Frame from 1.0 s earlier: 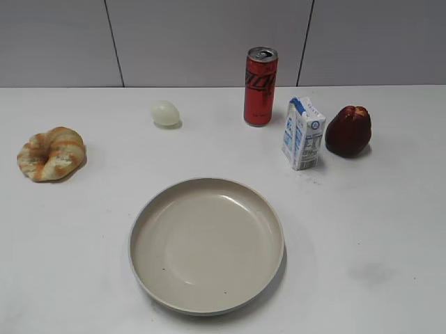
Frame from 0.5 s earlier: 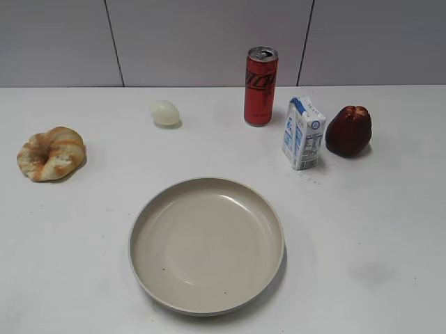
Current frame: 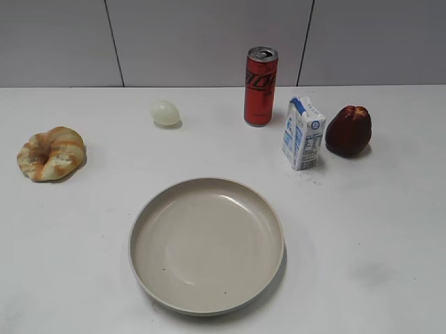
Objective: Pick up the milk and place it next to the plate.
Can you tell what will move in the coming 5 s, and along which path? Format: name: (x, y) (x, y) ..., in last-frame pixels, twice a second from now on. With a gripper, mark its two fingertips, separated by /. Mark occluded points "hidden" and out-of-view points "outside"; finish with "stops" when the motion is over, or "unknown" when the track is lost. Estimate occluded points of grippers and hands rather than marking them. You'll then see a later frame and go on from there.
blue and white milk carton: (304, 133) (304, 133) (304, 133) (304, 133) (305, 132) (313, 120) (320, 123) (316, 170) (308, 182) (305, 202) (305, 202)
robot's right gripper: outside outside (323, 90)/(361, 80) (295, 120)/(327, 113) (293, 139)/(315, 135) (297, 133)/(313, 130) (319, 97)/(337, 93) (305, 178)/(326, 173) (292, 181)/(314, 178) (283, 198)/(315, 193) (287, 117)/(332, 105)

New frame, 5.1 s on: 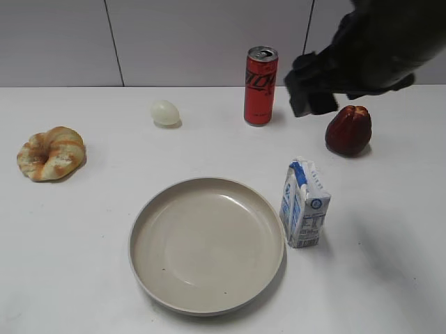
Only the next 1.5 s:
robot's right gripper: (301, 107)/(347, 93) outside outside outside

